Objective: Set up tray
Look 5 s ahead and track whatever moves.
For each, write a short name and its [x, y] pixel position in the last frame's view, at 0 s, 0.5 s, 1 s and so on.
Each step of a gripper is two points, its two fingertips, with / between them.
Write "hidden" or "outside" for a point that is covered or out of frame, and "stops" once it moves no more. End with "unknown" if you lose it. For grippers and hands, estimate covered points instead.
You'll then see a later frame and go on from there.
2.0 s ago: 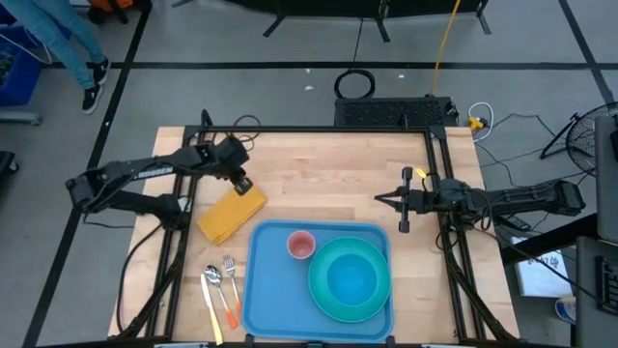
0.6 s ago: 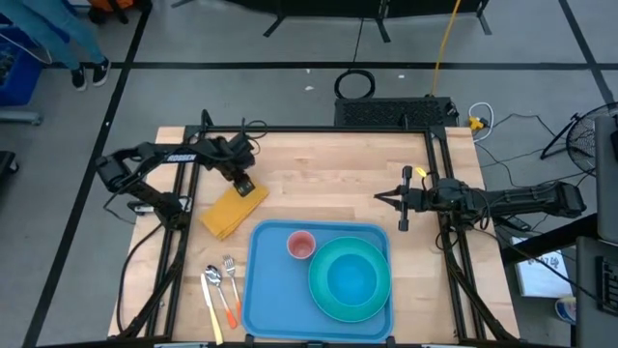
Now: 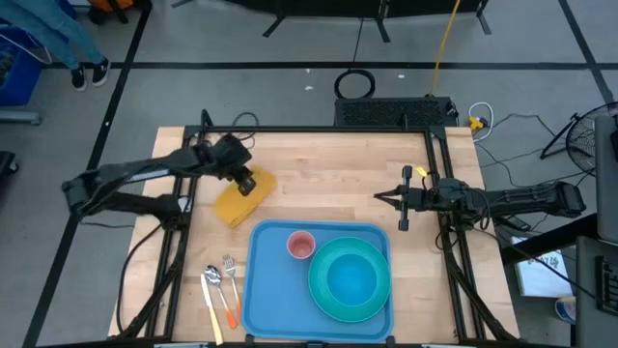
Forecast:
yellow napkin: [244, 196] [257, 175] [267, 226] [278, 263] [288, 296] [278, 293] [272, 288] [272, 282] stops
robot's left gripper: [254, 171]/[254, 171] [250, 164]/[250, 164] [255, 214]/[255, 214] [270, 282]/[270, 283] [281, 299]/[281, 299] [267, 287]/[267, 287] [258, 269]/[258, 269] [260, 253]/[264, 254] [256, 247]/[266, 254] [268, 264]/[273, 271] [274, 268]/[274, 268]

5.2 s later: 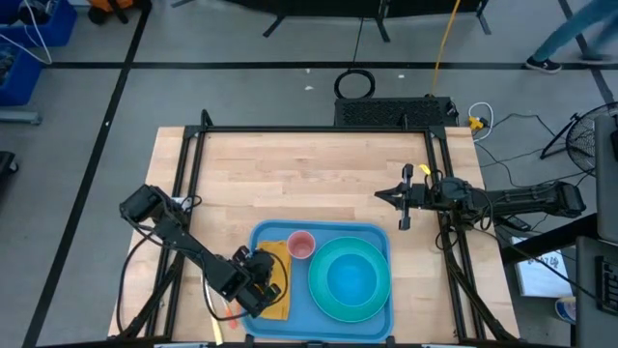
robot's left gripper: [273, 269]/[274, 269] [273, 264]/[273, 264] [265, 265]/[265, 265] [232, 280]/[232, 281] [233, 277]/[245, 279] [231, 279]/[242, 280] [224, 279]/[234, 280] [226, 279]/[238, 280] [231, 281]/[238, 282] [235, 279]/[237, 279] [230, 263]/[231, 263]

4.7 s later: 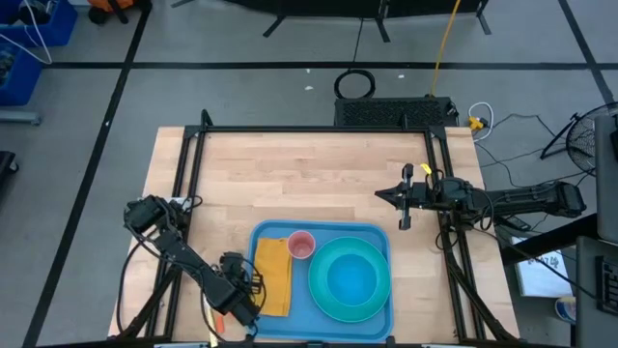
robot's left gripper: [234, 273]/[234, 273] [239, 264]/[240, 264] [273, 270]/[273, 270] [284, 266]/[285, 267] [283, 273]/[283, 273] [274, 270]/[283, 273] [225, 291]/[235, 294] [211, 293]/[227, 297] [215, 293]/[228, 296] [222, 294]/[225, 295] [228, 287]/[229, 287]

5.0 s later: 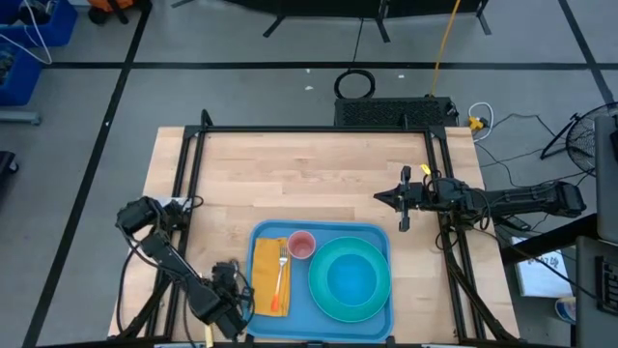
robot's left gripper: [228, 287]/[229, 287] [258, 272]/[259, 272] [271, 266]/[272, 266] [272, 269]/[272, 269] [271, 272]/[272, 272] [273, 274]/[273, 274] [266, 271]/[275, 273] [236, 297]/[246, 299] [207, 320]/[222, 324] [201, 318]/[219, 322] [205, 310]/[220, 316]

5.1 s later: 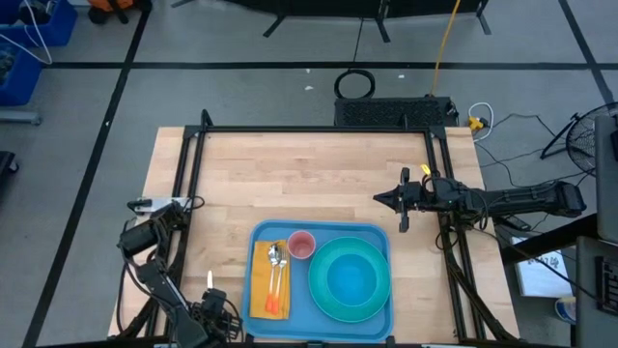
cream-handled knife: [210, 308] [210, 308] [212, 308] [212, 307] [212, 307] [212, 307] [212, 307] [212, 307] [212, 307] [214, 304] [220, 293]
robot's left gripper: [205, 309]/[220, 314] [211, 304]/[226, 308] [219, 278]/[234, 285] [197, 266]/[211, 273] [225, 237]/[235, 245] [210, 208]/[220, 213] [207, 270]/[219, 274] [208, 311]/[221, 316] [209, 305]/[223, 310] [214, 295]/[221, 297] [220, 279]/[224, 280]

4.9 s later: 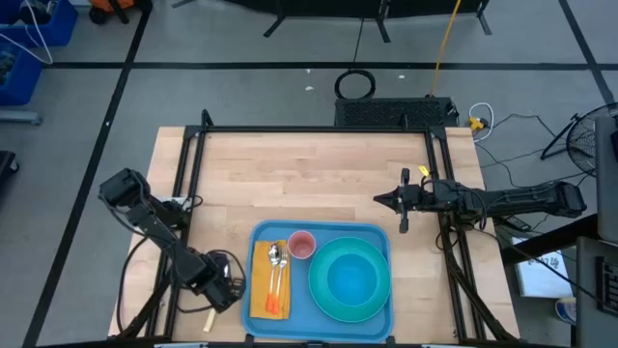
cream-handled knife: [218, 297] [227, 279] [242, 268] [262, 271] [268, 278] [264, 279] [261, 279] stops
robot's left gripper: [220, 284]/[223, 285] [233, 255]/[235, 256] [242, 252]/[242, 252] [268, 262]/[268, 262] [272, 272]/[272, 272] [265, 272]/[265, 272] [260, 273]/[261, 273] [254, 268]/[255, 268] [270, 259]/[270, 260] [312, 239]/[312, 240] [260, 201]/[260, 201]
robot's right gripper: [373, 197]/[373, 197] [373, 197]/[373, 197] [373, 198]/[373, 198] [373, 198]/[373, 198] [373, 198]/[373, 198] [373, 198]/[373, 198] [373, 198]/[373, 198] [373, 198]/[373, 198] [374, 198]/[374, 198] [379, 215]/[379, 215] [388, 213]/[388, 213]

